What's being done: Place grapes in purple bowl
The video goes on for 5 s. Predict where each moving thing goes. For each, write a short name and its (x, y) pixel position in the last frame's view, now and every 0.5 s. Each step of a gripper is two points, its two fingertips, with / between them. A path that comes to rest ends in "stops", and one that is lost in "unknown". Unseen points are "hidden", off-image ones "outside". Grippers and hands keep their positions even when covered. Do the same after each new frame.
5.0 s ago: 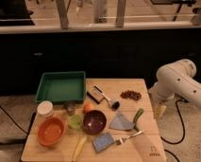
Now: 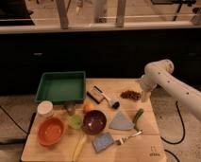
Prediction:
robot gripper: (144, 102)/(138, 82) (144, 103)/(137, 83) (144, 103)/(136, 84) (143, 104)/(136, 85) (143, 105)/(135, 87) (143, 106)/(135, 88) (143, 107)/(134, 89) (143, 108)/(133, 90) (143, 108)/(133, 92) (142, 109)/(132, 93) (142, 110)/(132, 94)

